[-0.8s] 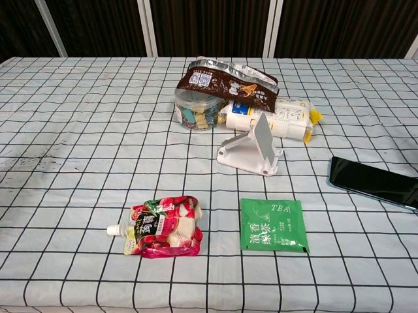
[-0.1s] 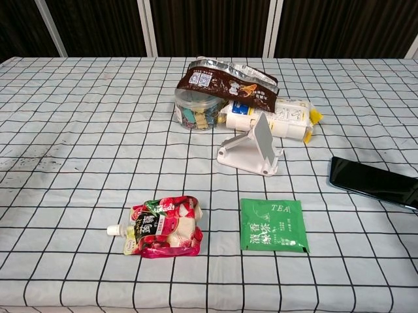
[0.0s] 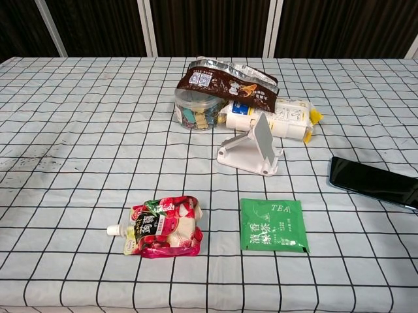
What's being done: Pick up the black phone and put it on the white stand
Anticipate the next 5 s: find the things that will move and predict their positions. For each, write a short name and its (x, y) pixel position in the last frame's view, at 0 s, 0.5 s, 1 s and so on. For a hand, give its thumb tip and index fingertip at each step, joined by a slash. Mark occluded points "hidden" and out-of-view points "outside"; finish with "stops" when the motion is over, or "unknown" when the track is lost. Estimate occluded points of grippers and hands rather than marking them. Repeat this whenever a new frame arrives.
black phone: (379, 184) (379, 184) (379, 184) (379, 184) (379, 184) (379, 183) (382, 185) (386, 188) (389, 181) (378, 138) (350, 100)
right robot hand: outside (364, 200)/(351, 137) (366, 201)/(357, 143) (366, 200)/(362, 149) (366, 199)/(363, 155) (365, 199)/(363, 163) (367, 201)/(365, 164) (372, 204)/(370, 167) (377, 197)/(375, 160) (366, 149)/(370, 114) (340, 106)/(349, 75)

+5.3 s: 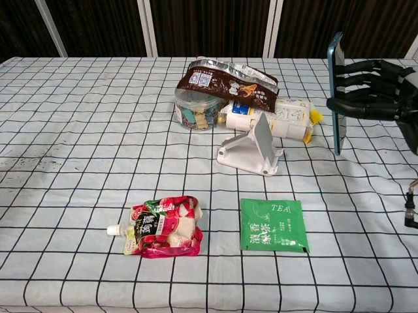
black phone: (338, 95) (312, 106) (290, 110) (276, 113) (269, 117) (270, 118) (268, 120) (266, 121) (265, 122) stops
right robot hand: (328, 103)/(336, 70) (302, 118)/(310, 82) (278, 121)/(286, 86) (265, 122)/(273, 89) (258, 126)/(265, 94) (259, 126)/(265, 95) (257, 128)/(263, 98) (255, 129)/(261, 99) (253, 132)/(265, 101) (251, 138)/(278, 101) (265, 129)/(301, 86)

